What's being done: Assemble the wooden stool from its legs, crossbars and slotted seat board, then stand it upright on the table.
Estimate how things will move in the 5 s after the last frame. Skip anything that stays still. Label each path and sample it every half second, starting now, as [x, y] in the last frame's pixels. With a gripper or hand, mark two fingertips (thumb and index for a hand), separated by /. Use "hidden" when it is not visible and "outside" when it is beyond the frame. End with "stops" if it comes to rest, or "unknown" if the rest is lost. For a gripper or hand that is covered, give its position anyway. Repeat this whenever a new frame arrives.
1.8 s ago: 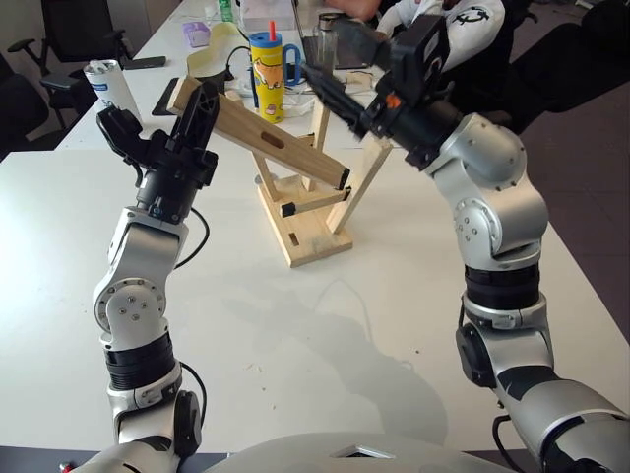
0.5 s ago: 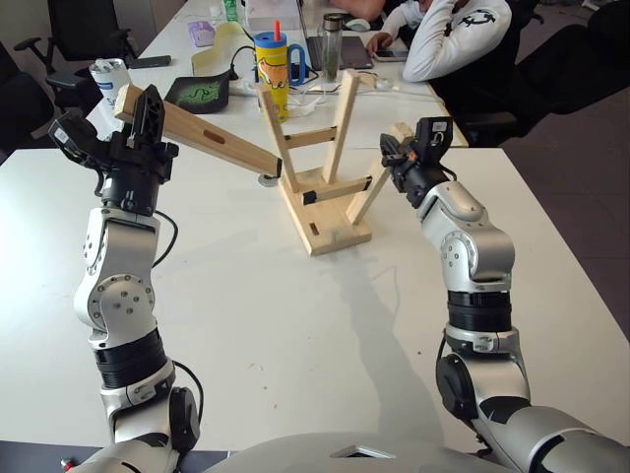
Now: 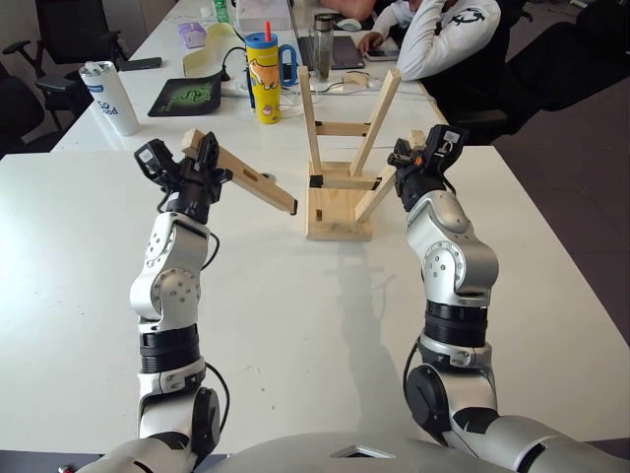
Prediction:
slotted wooden leg: [241, 175] [262, 174] [267, 181] [273, 183] [283, 177] [294, 171] [298, 168] [296, 169] [294, 169] [285, 175] [279, 177]
wooden stool assembly: [345, 169] [340, 169] [338, 169] [337, 169] [336, 169] [340, 169] [343, 167] [340, 167] [336, 167] [330, 167] [325, 167]
left gripper: [194, 139]/[211, 132] [216, 141]/[232, 133] [220, 147]/[236, 140] [228, 147]/[244, 141] [249, 137]/[266, 132] [271, 126]/[287, 124] [281, 119]/[299, 118] [278, 123]/[296, 122] [275, 126]/[294, 126] [267, 149]/[285, 149] [265, 163]/[284, 163]
right gripper: [401, 140]/[417, 144] [395, 141]/[411, 144] [392, 140]/[409, 144] [390, 140]/[407, 144] [390, 140]/[407, 144] [394, 142]/[411, 146] [394, 144]/[411, 148] [387, 142]/[405, 147] [380, 141]/[398, 145] [370, 140]/[388, 142] [364, 138]/[382, 140]

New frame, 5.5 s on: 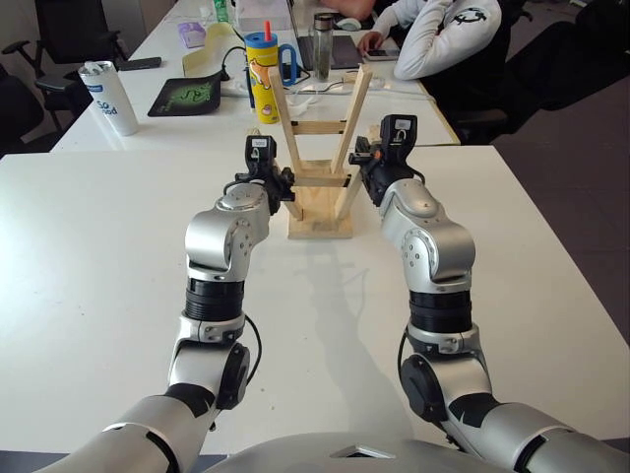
slotted wooden leg: [276, 177] [273, 179] [270, 179] [269, 178] [271, 177] [272, 175] [276, 173] [278, 172] [278, 174] [279, 175] [293, 176]
left gripper: [269, 169]/[287, 168] [267, 164]/[285, 163] [264, 162]/[283, 160] [252, 147]/[271, 146] [213, 86]/[235, 85] [173, 25]/[198, 24] [221, 61]/[238, 60] [259, 107]/[268, 105] [236, 57]/[244, 55] [97, 10]/[107, 7] [224, 95]/[231, 93]
right gripper: [361, 137]/[379, 139] [358, 134]/[376, 137] [355, 132]/[373, 136] [356, 125]/[374, 129] [358, 101]/[381, 102] [360, 76]/[387, 76] [368, 88]/[396, 88] [371, 116]/[394, 118] [368, 124]/[388, 128] [367, 123]/[388, 127] [381, 126]/[400, 129]

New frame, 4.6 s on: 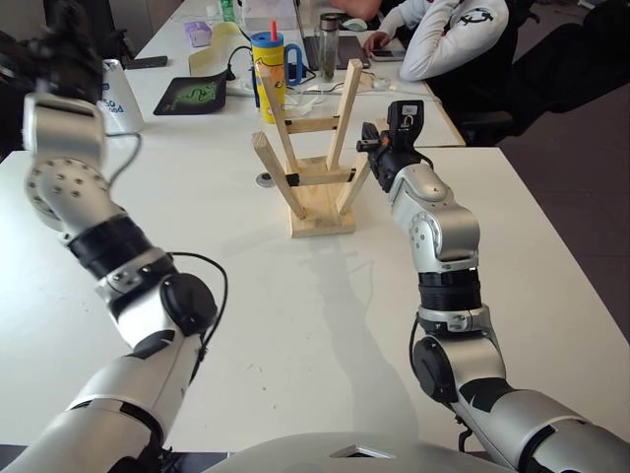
slotted wooden leg: [279, 175] [296, 176] [286, 177] [283, 179] [281, 180] [281, 181] [285, 181] [288, 181] [291, 180] [285, 176] [285, 176]
wooden stool assembly: [318, 165] [332, 166] [323, 166] [320, 168] [319, 169] [318, 170] [321, 170] [323, 170] [326, 170] [322, 167] [322, 167]
left gripper: [64, 3]/[74, 0] [264, 118]/[270, 116] [62, 126]/[69, 125] [48, 89]/[55, 87] [80, 39]/[89, 39] [120, 9]/[129, 9] [190, 55]/[198, 54] [182, 23]/[192, 23] [269, 106]/[285, 104] [224, 58]/[254, 55] [204, 53]/[235, 50]
right gripper: [367, 123]/[388, 127] [384, 126]/[404, 130] [372, 127]/[392, 131] [369, 129]/[389, 133] [368, 131]/[388, 134] [368, 132]/[388, 136] [372, 132]/[391, 135] [373, 131]/[393, 135] [375, 131]/[395, 134] [375, 125]/[395, 128] [397, 115]/[421, 115]

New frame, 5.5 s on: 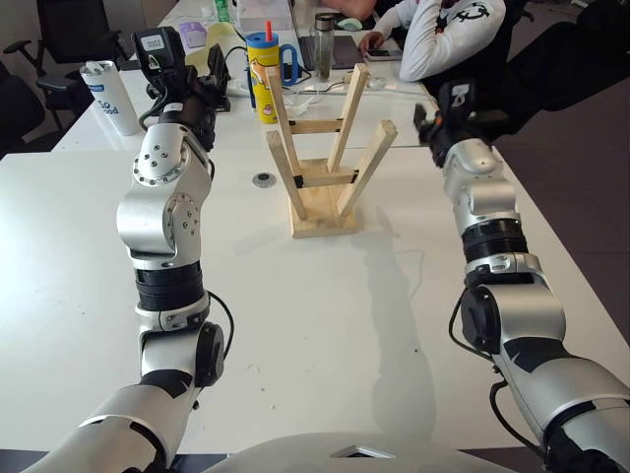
slotted wooden leg: [285, 176] [252, 167] [233, 165] [233, 176] [234, 188] [234, 192] [234, 192] [225, 190] [211, 185] [217, 186] [225, 184]
wooden stool assembly: [322, 167] [302, 170] [288, 173] [285, 174] [283, 175] [282, 175] [282, 175] [277, 178] [270, 181] [276, 181] [285, 181]
left gripper: [183, 47]/[217, 44] [144, 40]/[178, 36] [129, 61]/[162, 58] [150, 125]/[178, 125] [171, 189]/[194, 191] [201, 217]/[221, 223] [214, 221]/[233, 227] [211, 215]/[229, 222] [207, 205]/[223, 212] [211, 207]/[227, 214] [212, 208]/[229, 214]
right gripper: [419, 104]/[447, 102] [368, 166]/[385, 159] [339, 199]/[348, 189] [342, 189]/[349, 182] [345, 179]/[351, 175] [328, 211]/[332, 209] [353, 188]/[357, 185] [358, 173]/[362, 168] [324, 199]/[328, 191] [344, 0]/[351, 0] [337, 87]/[342, 85]
human hand on the left: [373, 42]/[364, 53] [374, 41]/[373, 49] [375, 40]/[378, 46] [376, 40]/[379, 46] [376, 40]/[380, 46] [377, 40]/[380, 47] [373, 40]/[376, 47] [373, 40]/[376, 47] [376, 40]/[379, 47] outside outside

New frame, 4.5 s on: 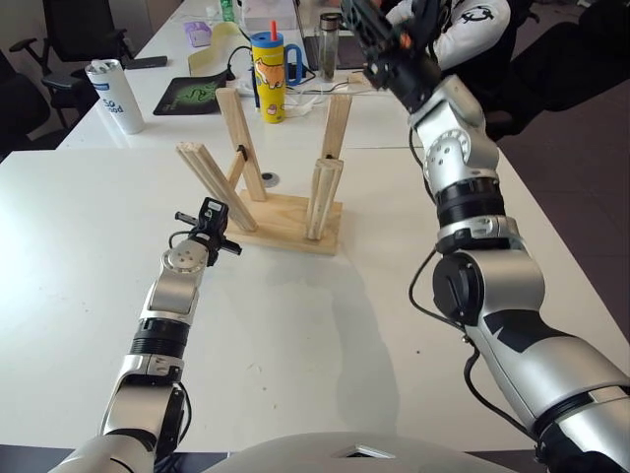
slotted wooden leg: [217, 186] [225, 184] [229, 182] [229, 182] [237, 186] [237, 186] [258, 198] [268, 202] [263, 187] [234, 158] [198, 146]
wooden stool assembly: [276, 181] [285, 181] [290, 181] [290, 181] [296, 183] [296, 183] [315, 185] [322, 186] [319, 178] [287, 175] [235, 190]
left gripper: [211, 207]/[227, 214] [212, 208]/[229, 214] [210, 211]/[226, 218] [202, 219]/[218, 228] [241, 251]/[256, 262] [205, 233]/[222, 239] [234, 240]/[249, 248] [247, 242]/[262, 250] [246, 235]/[262, 242] [256, 208]/[272, 215] [254, 160]/[272, 166]
right gripper: [344, 0]/[351, 0] [337, 87]/[342, 85] [340, 166]/[344, 163] [358, 233]/[363, 230] [358, 252]/[362, 249] [372, 250]/[376, 247] [377, 249]/[381, 246] [380, 244]/[384, 241] [381, 231]/[385, 228] [365, 207]/[369, 204] [337, 191]/[341, 187]

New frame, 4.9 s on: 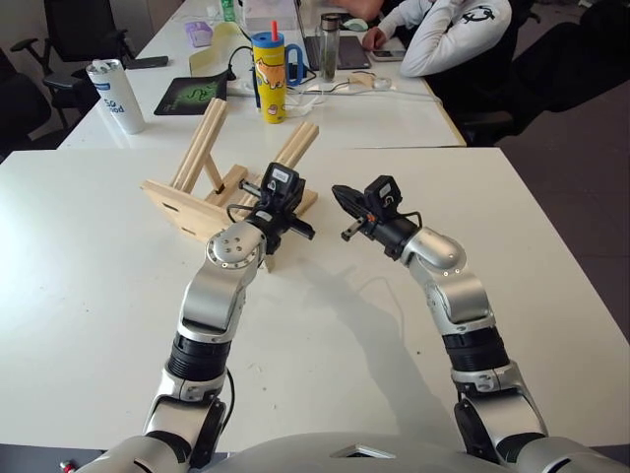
slotted wooden leg: [199, 146] [196, 146] [196, 146] [214, 143] [242, 137] [275, 130] [273, 130] [272, 130] [290, 128] [314, 124] [319, 122]
wooden stool assembly: [236, 190] [230, 191] [230, 191] [242, 190] [265, 185] [297, 177] [294, 177] [293, 177] [307, 177] [330, 173] [336, 170]
left gripper: [285, 177]/[303, 184] [128, 91]/[149, 93] [113, 192]/[134, 196] [149, 187]/[162, 188] [216, 192]/[223, 192] [291, 203]/[297, 203] [210, 170]/[217, 173] [197, 159]/[205, 163] [240, 173]/[246, 179] [281, 182]/[286, 185] [291, 173]/[296, 174]
right gripper: [332, 189]/[336, 185] [360, 198]/[364, 195] [357, 196]/[361, 193] [355, 199]/[359, 196] [357, 201]/[361, 198] [361, 202]/[365, 199] [363, 200]/[367, 197] [361, 200]/[365, 197] [358, 200]/[361, 197] [345, 179]/[349, 176] [324, 167]/[328, 164]

